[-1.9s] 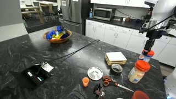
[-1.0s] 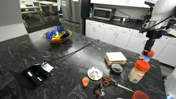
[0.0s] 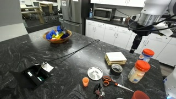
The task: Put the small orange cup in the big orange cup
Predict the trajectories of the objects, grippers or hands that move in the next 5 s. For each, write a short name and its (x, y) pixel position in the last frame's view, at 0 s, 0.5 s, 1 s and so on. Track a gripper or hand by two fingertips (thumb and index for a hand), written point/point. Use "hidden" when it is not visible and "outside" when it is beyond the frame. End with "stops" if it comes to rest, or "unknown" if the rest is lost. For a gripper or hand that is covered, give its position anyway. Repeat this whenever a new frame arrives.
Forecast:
gripper: (133, 47)/(131, 52) (132, 47)/(131, 52) (129, 47)/(127, 53) (111, 48)/(108, 55) (111, 48)/(108, 55) (109, 51)/(106, 58) (101, 57)/(99, 67) (101, 57)/(99, 66) (101, 57)/(99, 67) (98, 59)/(96, 69) (97, 61)/(94, 71)

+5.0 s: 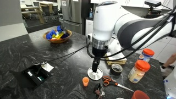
passer-by's hand: outside outside outside (77, 29)/(78, 30) (61, 23)/(61, 24) (49, 19)/(49, 20) outside (58, 23)/(58, 24) outside outside outside
gripper: (97, 61)/(94, 71) (97, 61)/(94, 71) (97, 61)/(94, 71) (97, 61)/(94, 71) (97, 61)/(94, 71) (97, 61)/(94, 71) (97, 61)/(94, 71) (97, 61)/(94, 71) (97, 61)/(94, 71) (97, 62)/(94, 73) (95, 66)/(93, 76)

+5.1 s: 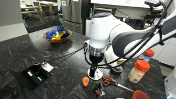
gripper: (95, 66)/(92, 77) (95, 66)/(92, 77) (95, 66)/(92, 77) (95, 66)/(92, 77) (95, 66)/(92, 77) (95, 66)/(92, 77) (95, 66)/(92, 77) (93, 70)/(90, 81) (89, 68)/(86, 78) (88, 68)/(85, 77) (87, 70)/(84, 79)

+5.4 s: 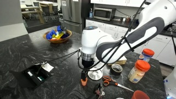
small orange cup: (84, 81) (83, 80) (83, 78) (88, 72) (96, 69) (108, 69) (119, 73) (128, 79) (137, 85) (142, 91) (149, 98)
gripper: (88, 71)/(84, 80) (85, 74)/(84, 78) (83, 75)/(83, 75) (87, 71)/(87, 71) (97, 64)/(97, 65) (108, 66)/(108, 66) (123, 69)/(123, 70) (132, 78)/(132, 78) (138, 81)/(138, 82) (139, 84)/(139, 85) (148, 94)/(148, 95)

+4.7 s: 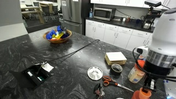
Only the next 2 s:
small orange cup: (145, 94) (146, 97) (140, 94) (138, 96) (136, 98)
gripper: (144, 90)/(144, 91) (146, 94)/(146, 95) (139, 89)/(139, 90) (141, 90)/(140, 93) (141, 86)/(141, 96)

